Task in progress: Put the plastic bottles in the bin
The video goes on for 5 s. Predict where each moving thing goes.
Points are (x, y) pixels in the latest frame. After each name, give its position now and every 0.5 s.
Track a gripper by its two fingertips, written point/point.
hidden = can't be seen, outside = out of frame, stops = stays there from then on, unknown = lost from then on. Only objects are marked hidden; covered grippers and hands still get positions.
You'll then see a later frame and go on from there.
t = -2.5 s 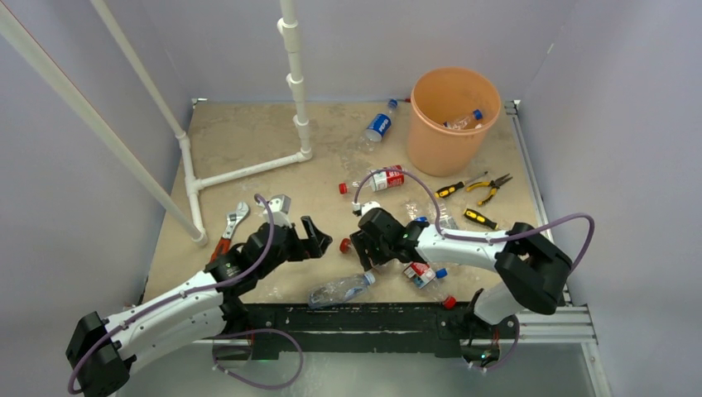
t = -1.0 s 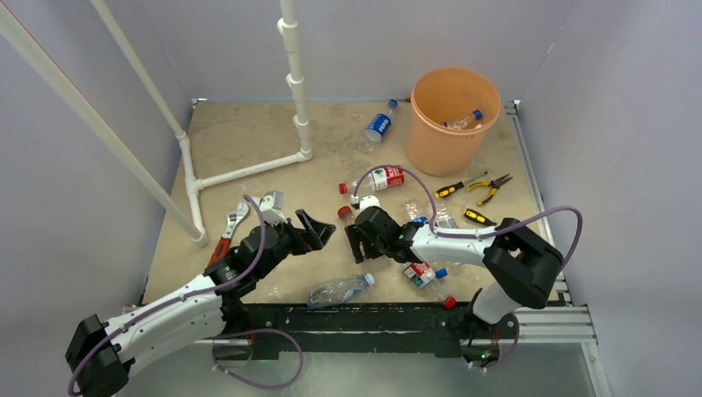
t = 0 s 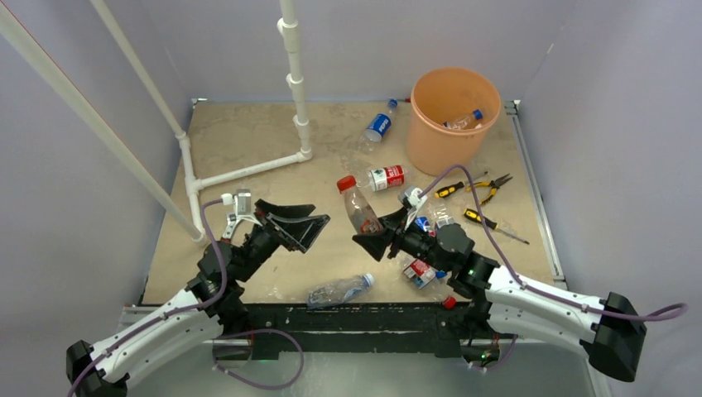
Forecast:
small clear bottle with red cap: (361, 212) (354, 217) (349, 218) (348, 215) (342, 212) (334, 208) (335, 210) (334, 217) (332, 218) (331, 217) (381, 154)
robot's left gripper: (315, 205)/(329, 215) (335, 209)/(344, 227) (347, 210)/(351, 229) (352, 214)/(356, 228) (354, 213)/(357, 224) (341, 204)/(345, 217) (339, 199)/(350, 216) (333, 215)/(343, 235) (332, 214)/(343, 235) (331, 214)/(341, 235) (296, 189)/(325, 212)
robot's right gripper: (354, 235)/(365, 222) (350, 244)/(355, 228) (344, 247)/(349, 231) (342, 243)/(349, 228) (338, 240)/(346, 227) (334, 246)/(351, 221) (357, 207)/(378, 176) (334, 204)/(359, 179) (335, 197)/(351, 179) (329, 203)/(337, 192) (361, 156)/(373, 149)

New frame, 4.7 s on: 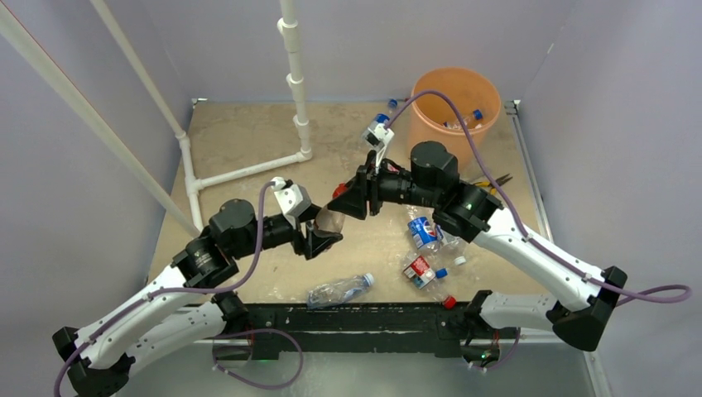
small clear bottle with red cap: (331, 217) (414, 111) (454, 84) (457, 100) (447, 109) (442, 115) (437, 113) stops
robot's left gripper: (330, 213)/(341, 233) (262, 180)/(297, 195) (270, 191)/(299, 194) (282, 201)/(305, 200) (293, 213)/(316, 211) (294, 213)/(316, 210) (292, 212)/(315, 209) (284, 224)/(312, 218) (290, 240)/(315, 233) (294, 243)/(317, 235) (299, 244)/(321, 237)
robot's right gripper: (330, 202)/(336, 192) (407, 101)/(424, 99) (472, 60)/(487, 66) (462, 72)/(475, 78) (446, 96)/(458, 100) (440, 95)/(463, 102) (460, 38)/(494, 53) (374, 148)/(399, 142) (346, 176)/(375, 172) (344, 171)/(370, 164) (351, 161)/(379, 155)

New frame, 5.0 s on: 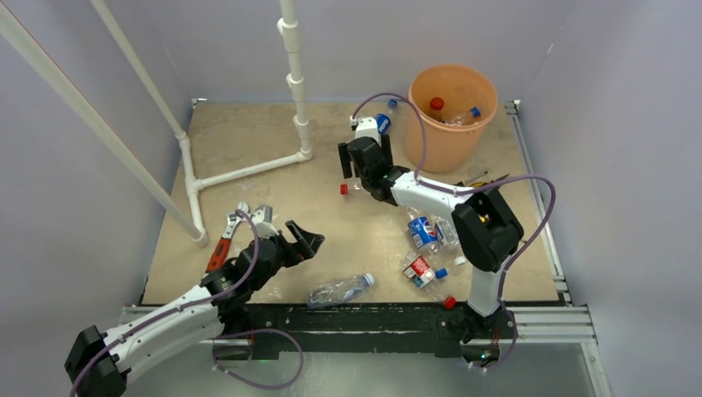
large bottle with red label and red cap: (376, 182) (380, 197) (385, 214) (387, 214) (379, 212) (385, 208) (378, 199) (362, 171) (350, 164) (354, 190) (370, 205)
robot's left gripper: (300, 244)/(322, 237) (306, 242)/(327, 235) (319, 248)/(339, 241) (345, 235)/(367, 231) (371, 237)/(392, 236) (380, 238)/(387, 238) (370, 234)/(377, 236) (329, 203)/(338, 209) (309, 193)/(315, 204) (307, 182)/(308, 191) (329, 182)/(327, 190)
robot's right gripper: (352, 161)/(380, 155) (356, 182)/(383, 178) (350, 185)/(377, 184) (378, 185)/(407, 186) (393, 195)/(422, 200) (394, 195)/(422, 199) (388, 198)/(417, 201) (391, 149)/(416, 143) (392, 163)/(414, 147) (376, 174)/(399, 156) (362, 186)/(380, 166)

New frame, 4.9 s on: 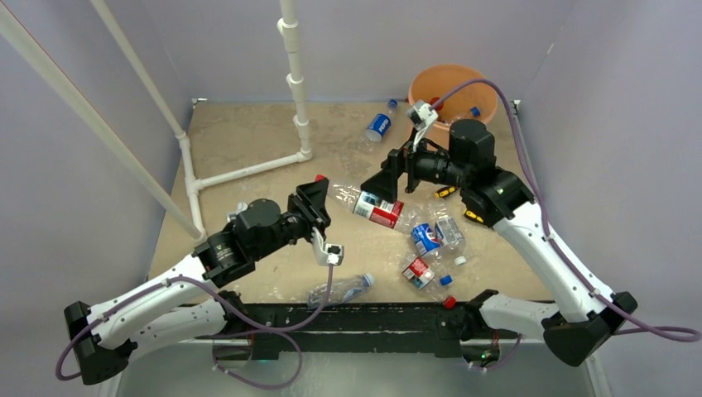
large bottle with red label and red cap: (371, 206) (361, 201) (362, 205) (370, 194) (416, 174) (406, 194) (405, 196) (403, 194) (400, 194) (379, 189) (369, 199)
robot's left gripper: (329, 182)/(327, 190) (321, 178)/(318, 183) (325, 179)/(321, 185) (324, 165)/(321, 189) (279, 151)/(317, 180) (352, 160)/(375, 178) (380, 154)/(394, 176) (386, 171)/(399, 200) (404, 187)/(409, 199) (384, 174)/(390, 186) (373, 199)/(379, 213)
robot's right gripper: (363, 184)/(381, 164) (362, 209)/(379, 191) (354, 222)/(366, 207) (364, 213)/(374, 201) (405, 186)/(418, 174) (388, 211)/(396, 197) (388, 213)/(395, 197) (388, 210)/(393, 195) (382, 211)/(388, 196) (390, 205)/(405, 178) (388, 153)/(404, 131)

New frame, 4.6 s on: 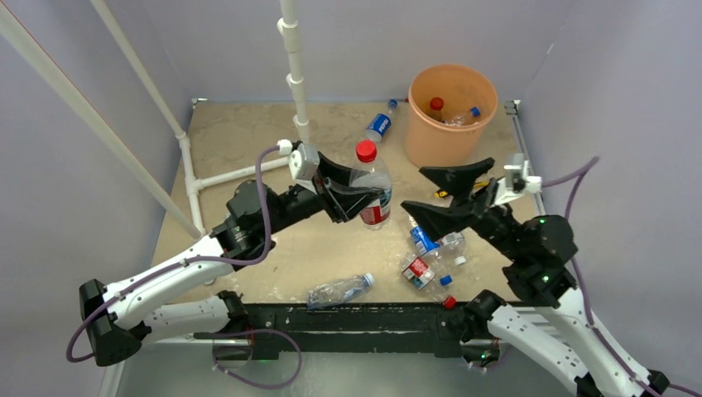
large bottle with red label and red cap: (372, 188) (368, 203) (365, 213) (366, 212) (366, 210) (380, 194) (414, 148) (455, 89) (459, 90) (450, 105) (446, 111)
robot's left gripper: (377, 176)/(383, 189) (370, 201)/(376, 214) (370, 199)/(377, 212) (370, 200)/(377, 212) (371, 198)/(379, 209) (355, 183)/(377, 210) (275, 176)/(300, 198) (269, 198)/(295, 203) (263, 207)/(286, 207) (271, 211)/(296, 211) (274, 211)/(300, 210)
robot's right gripper: (402, 197)/(419, 166) (374, 159)/(389, 141) (375, 168)/(389, 149) (369, 168)/(380, 156) (370, 173)/(377, 165) (381, 167)/(388, 160) (462, 86)/(474, 86) (480, 41)/(493, 46) (486, 58)/(497, 63) (456, 81)/(465, 84) (450, 70)/(460, 73)

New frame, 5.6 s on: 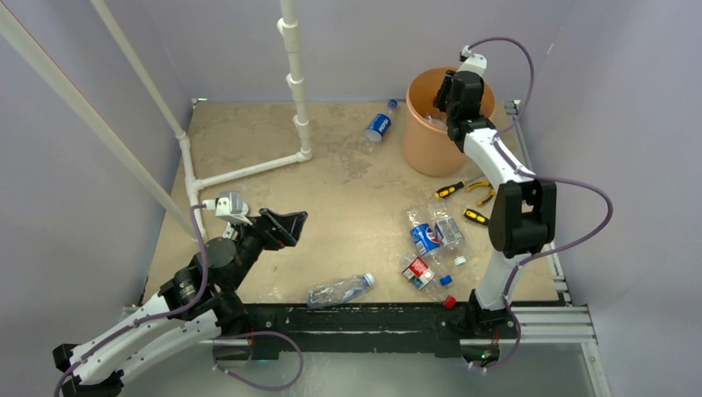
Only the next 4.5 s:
clear crumpled bottle with white cap: (340, 291) (340, 291) (340, 291) (340, 291) (341, 288) (342, 285) (345, 276) (353, 249) (356, 237) (356, 237)
robot's left gripper: (280, 213)/(305, 212) (281, 215)/(305, 214) (294, 230)/(324, 234) (329, 244)/(354, 263) (330, 270)/(353, 289) (338, 287)/(354, 300) (353, 273)/(359, 279) (361, 238)/(367, 246) (365, 232)/(370, 241) (365, 233)/(370, 242)
robot's right gripper: (441, 92)/(450, 94) (429, 81)/(460, 88) (431, 99)/(459, 93) (388, 214)/(405, 203) (390, 225)/(407, 213) (389, 226)/(406, 215) (392, 220)/(407, 205) (394, 218)/(401, 199) (375, 218)/(382, 199) (356, 221)/(362, 209)

